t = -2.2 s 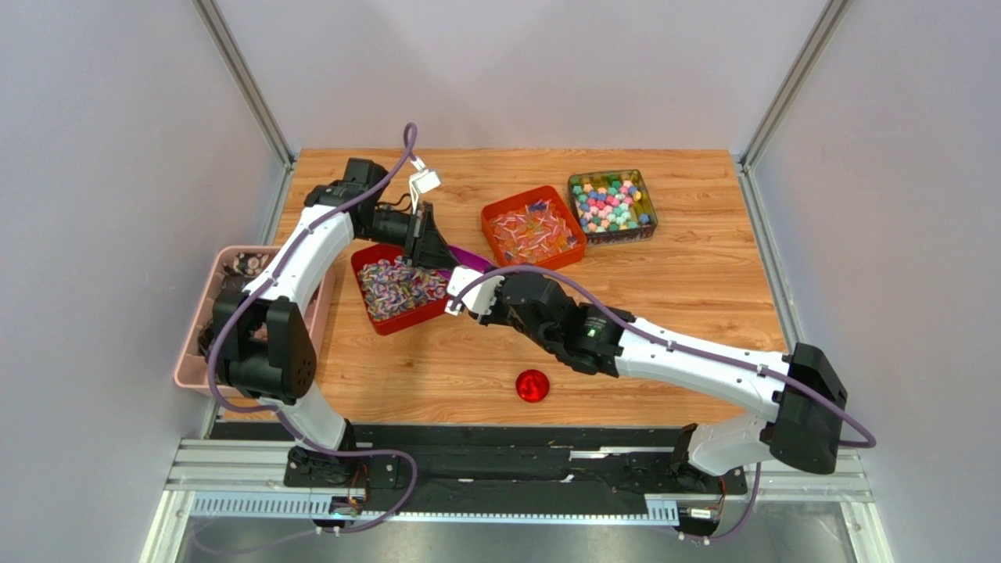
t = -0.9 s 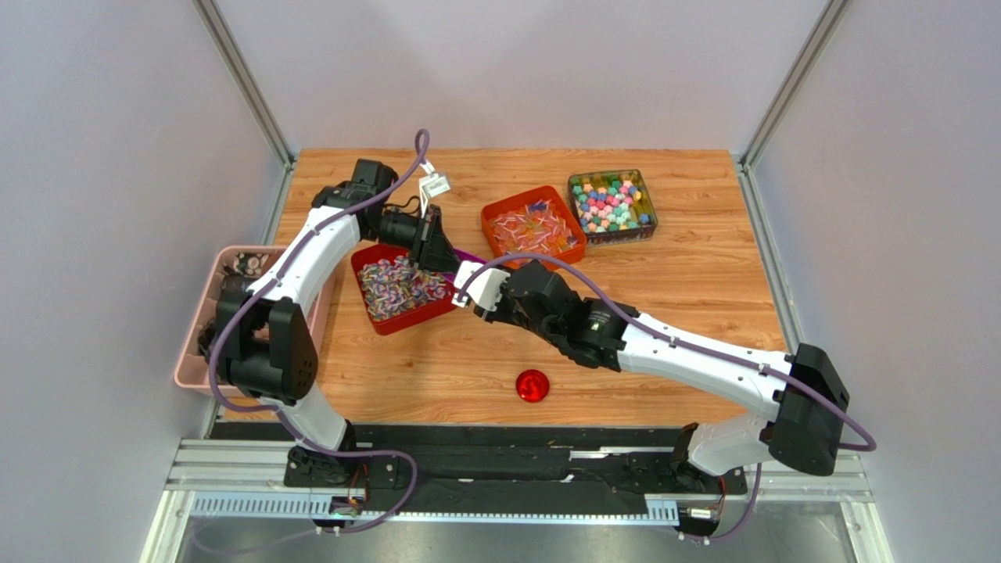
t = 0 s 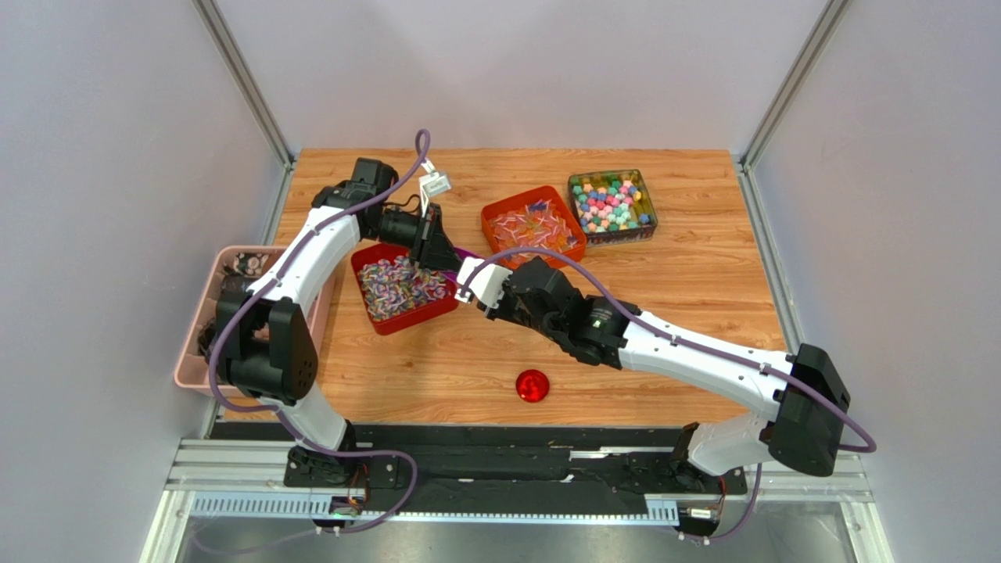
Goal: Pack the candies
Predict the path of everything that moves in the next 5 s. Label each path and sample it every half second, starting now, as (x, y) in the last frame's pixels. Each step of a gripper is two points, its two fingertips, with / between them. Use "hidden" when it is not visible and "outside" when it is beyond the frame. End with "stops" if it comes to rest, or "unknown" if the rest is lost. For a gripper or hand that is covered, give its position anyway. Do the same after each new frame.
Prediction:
robot's left gripper: (467, 269)/(467, 270) (448, 243)/(456, 259) (400, 232)/(426, 246) (368, 243)/(399, 252) (355, 245)/(383, 254) (366, 218)/(385, 235) (372, 230)/(384, 246) (375, 235)/(385, 248) (386, 240)/(393, 252) (390, 245)/(394, 251) (393, 250)/(393, 250)
robot's right gripper: (500, 292)/(505, 281) (500, 282)/(506, 271) (510, 276)/(514, 265) (527, 262)/(532, 252) (526, 266)/(531, 255) (525, 268)/(530, 257) (526, 270)/(531, 259) (526, 271)/(530, 260) (526, 275)/(530, 264) (525, 277)/(529, 267) (523, 283)/(526, 272)

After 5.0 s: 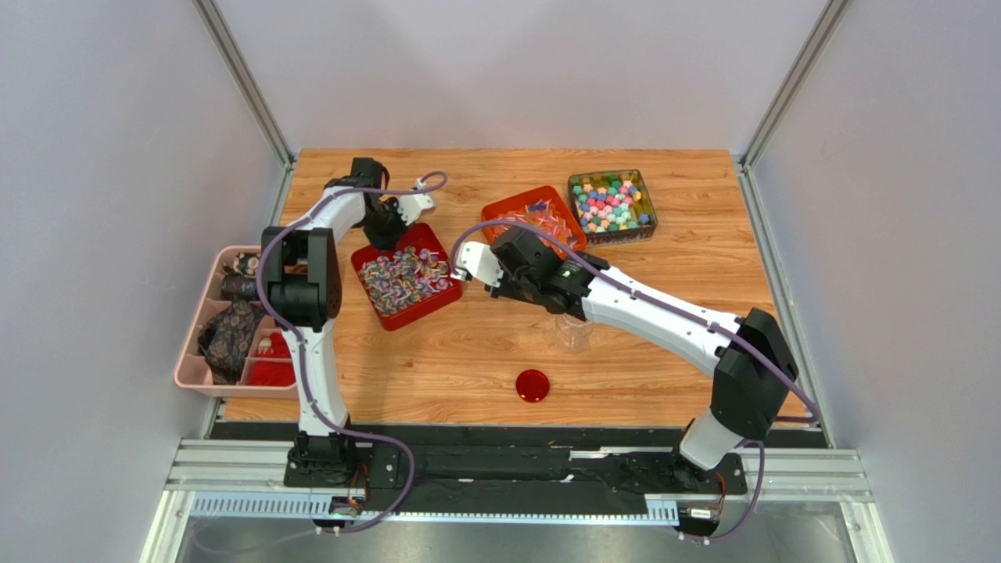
red tray of wrapped candies: (405, 275) (416, 272) (415, 259) (411, 257) (407, 258) (398, 260) (401, 267) (413, 278) (415, 291) stops
purple scoop: hidden hidden (489, 254) (478, 252) (477, 252) hidden (449, 250) (448, 260) (452, 269) hidden hidden
robot's left gripper: (393, 250)/(393, 250) (396, 250)/(396, 250) (400, 242)/(400, 242) (403, 248)/(403, 248) (388, 253)/(388, 253) (375, 248)/(375, 248) (376, 254)/(376, 254) (389, 261)/(389, 261) (389, 271)/(389, 271) (389, 270)/(389, 270) (384, 277)/(384, 277)
robot's right gripper: (523, 283)/(526, 272) (509, 256)/(512, 245) (498, 256)/(501, 244) (492, 257)/(495, 245) (491, 253)/(494, 241) (472, 246)/(472, 235) (470, 252)/(467, 241) (472, 259)/(467, 250) (474, 275)/(469, 266) (474, 282)/(470, 272) (470, 293)/(467, 282)

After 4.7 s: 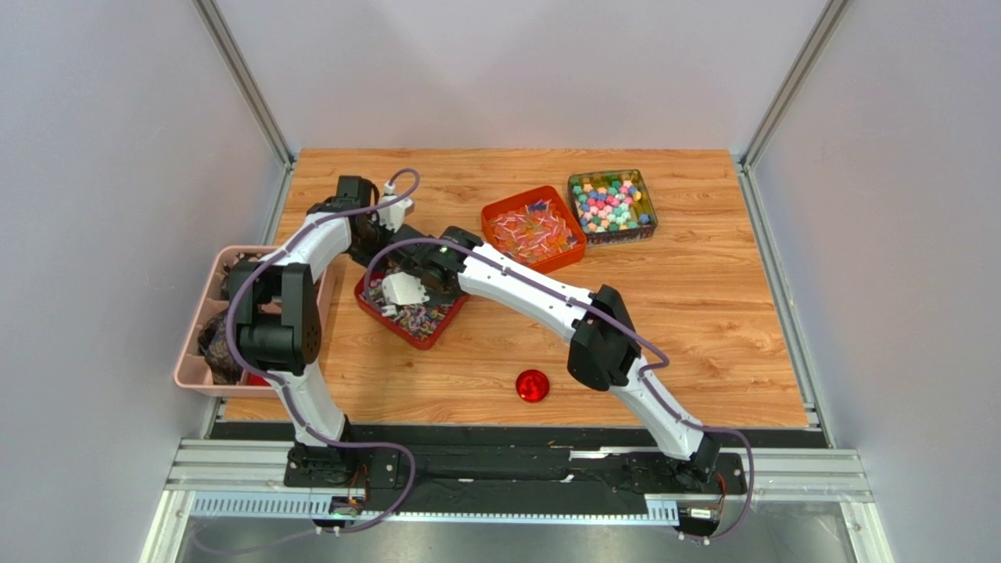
red tray of wrapped candies: (413, 291) (414, 302) (411, 304) (409, 301) (410, 300) (411, 299) (413, 292) (410, 288) (410, 287) (409, 283) (405, 267)
purple scoop: hidden hidden hidden hidden hidden hidden hidden (424, 303) (429, 302) (437, 298) (448, 294)
robot's right gripper: (471, 284)/(468, 274) (474, 296)/(471, 286) (476, 297)/(473, 287) (469, 295)/(466, 285) (455, 303)/(453, 292) (443, 313)/(442, 302) (434, 311)/(434, 301) (431, 314)/(434, 304) (432, 315)/(436, 306) (438, 308)/(443, 299) (451, 304)/(455, 294)

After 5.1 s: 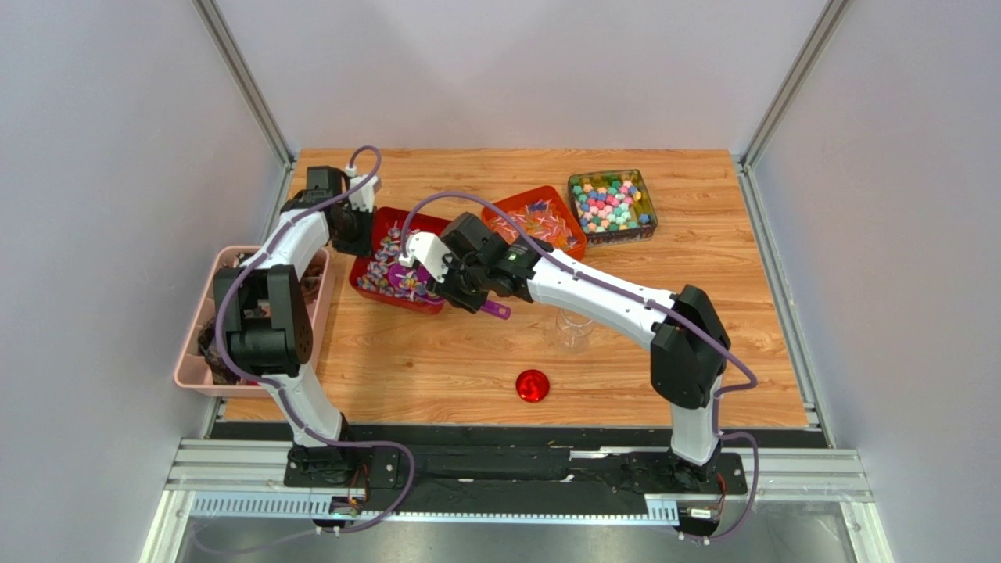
red tray of wrapped candies: (404, 261) (402, 261) (403, 263) (404, 275) (405, 278) stops
purple scoop: (452, 292) (485, 251) (534, 229) (597, 266) (626, 295) (635, 294) (638, 295) (634, 303) hidden hidden hidden
robot's left gripper: (372, 254)/(372, 254) (370, 256)/(370, 256) (372, 258)/(372, 258) (373, 269)/(373, 269) stops
robot's right gripper: (456, 302)/(460, 292) (493, 263)/(498, 254) (542, 244)/(547, 235) (603, 277)/(607, 266) (634, 306)/(637, 294) (646, 303)/(648, 291) (651, 304)/(653, 292) stops

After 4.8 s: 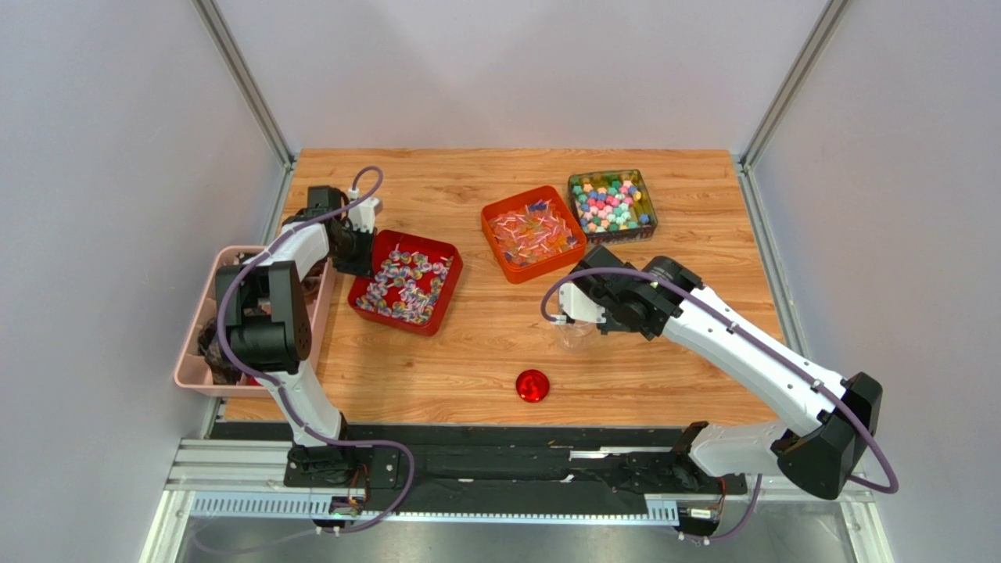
purple scoop: hidden hidden (644, 305) (643, 301) (641, 297) (638, 294) (636, 293) (630, 279) (603, 266) hidden (560, 269)
robot's right gripper: (656, 310)/(656, 298) (654, 307)/(654, 295) (653, 307)/(652, 295) (651, 305)/(649, 293) (652, 302)/(649, 290) (647, 301)/(644, 289) (646, 299)/(643, 287) (642, 289)/(639, 277) (605, 276)/(604, 263) (578, 278)/(578, 265) (561, 274)/(561, 261)

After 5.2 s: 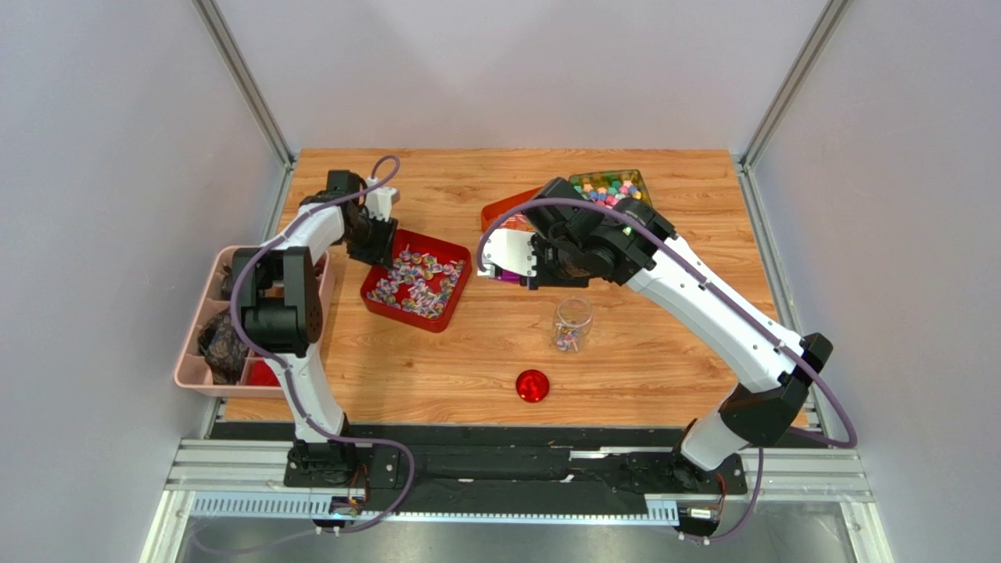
purple scoop: (560, 269) (555, 278) (514, 237) (503, 242) (500, 245) (502, 244) (510, 248) (511, 250) (513, 249) hidden hidden
robot's left gripper: (380, 265)/(393, 268) (380, 235)/(409, 245) (445, 230)/(455, 240) (457, 234)/(462, 240) (458, 234)/(459, 236) (460, 237)/(460, 237) (464, 242)/(464, 242) (464, 244)/(464, 245) (409, 216)/(420, 222) (384, 232)/(403, 239) (370, 246)/(387, 252)
robot's right gripper: (563, 273)/(563, 261) (561, 288)/(561, 276) (527, 250)/(530, 239) (513, 255)/(516, 244) (508, 257)/(511, 246) (508, 261)/(513, 246) (514, 261)/(518, 249) (513, 264)/(518, 252) (518, 266)/(522, 254) stops

